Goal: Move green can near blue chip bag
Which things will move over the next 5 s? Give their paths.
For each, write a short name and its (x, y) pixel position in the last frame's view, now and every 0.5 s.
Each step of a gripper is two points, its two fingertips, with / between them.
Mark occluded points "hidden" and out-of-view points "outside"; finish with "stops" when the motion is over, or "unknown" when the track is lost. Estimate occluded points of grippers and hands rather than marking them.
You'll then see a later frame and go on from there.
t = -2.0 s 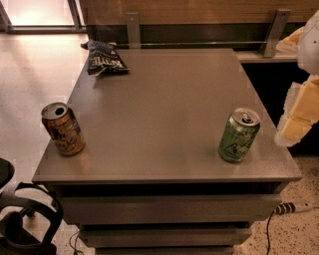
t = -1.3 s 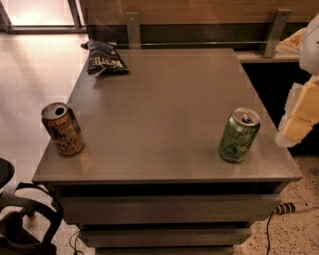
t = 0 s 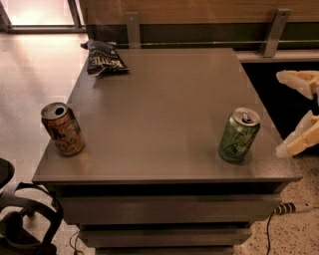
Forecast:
green soda can: (239, 135) (239, 135) (239, 135) (239, 135) (239, 135) (238, 135) (237, 135) (239, 129) (240, 123) (241, 93) (238, 67)
robot gripper: (278, 152)/(278, 76) (269, 150)/(271, 77) (257, 153)/(259, 82) (249, 160)/(250, 94) (239, 160)/(240, 104) (231, 145)/(233, 112) (229, 142)/(232, 113) (231, 135)/(234, 106) (232, 128)/(235, 100) (230, 96)/(236, 71) (225, 68)/(233, 45)

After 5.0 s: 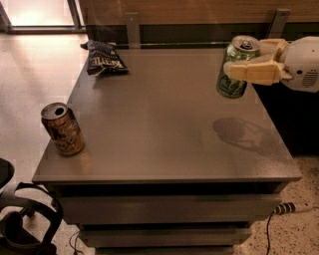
green soda can: (238, 67) (224, 51) (211, 35) (199, 25) (192, 27) (175, 33) (159, 38) (148, 47) (143, 53) (140, 53) (139, 55)
robot gripper: (225, 68)/(233, 45) (211, 52)/(219, 30) (198, 35)/(206, 15) (187, 25)/(195, 5) (180, 27)/(188, 7) (163, 33)/(170, 14) (147, 37)/(154, 20) (136, 46)/(142, 30) (132, 51)/(138, 36) (129, 52)/(135, 37) (128, 53)/(134, 38)

